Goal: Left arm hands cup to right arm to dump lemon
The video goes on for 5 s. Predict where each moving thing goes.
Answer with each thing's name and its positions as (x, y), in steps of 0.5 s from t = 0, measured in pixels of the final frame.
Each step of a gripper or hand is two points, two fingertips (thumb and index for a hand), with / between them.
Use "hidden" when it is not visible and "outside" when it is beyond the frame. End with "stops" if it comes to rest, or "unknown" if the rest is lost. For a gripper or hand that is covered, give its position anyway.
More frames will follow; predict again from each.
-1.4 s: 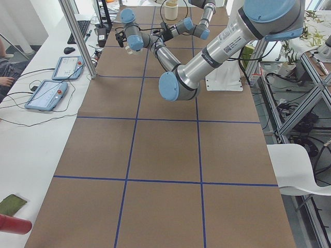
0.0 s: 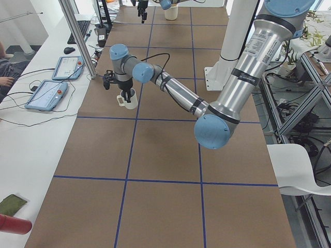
white mug: (129, 99) (143, 122) (146, 129) (149, 134) (152, 140) (152, 140) (152, 140) (152, 140) (152, 140) (152, 140) hidden
person's hand: (11, 78)/(14, 81) (11, 78)/(14, 81) outside outside outside outside outside outside outside (13, 69)/(17, 73) (14, 72)/(18, 75)
robot's left gripper: (129, 102)/(129, 101) (143, 126)/(143, 125) (150, 137)/(150, 136) (151, 141)/(151, 140) (154, 145)/(154, 140) (155, 140)/(156, 127) (145, 152)/(149, 137) (139, 171)/(143, 154) (137, 175)/(142, 157) (135, 176)/(140, 159) (136, 178)/(142, 161)
robot's right gripper: (143, 24)/(140, 18) (151, 21)/(148, 16) (154, 20)/(151, 15) (154, 20)/(151, 16) (155, 20)/(152, 15) (158, 20)/(155, 15) (157, 12)/(156, 8) (161, 7)/(160, 4) (164, 7)/(164, 4) (165, 5)/(165, 2) (168, 3)/outside

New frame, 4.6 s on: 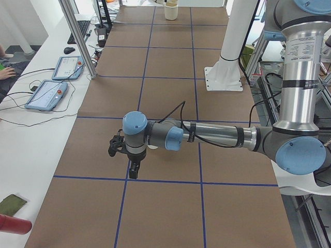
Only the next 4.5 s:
robot's left gripper: (135, 176)/(140, 159) (137, 179)/(143, 162) (143, 183)/(148, 165) (145, 184)/(150, 166) (146, 185)/(150, 167) (146, 185)/(151, 168) stops

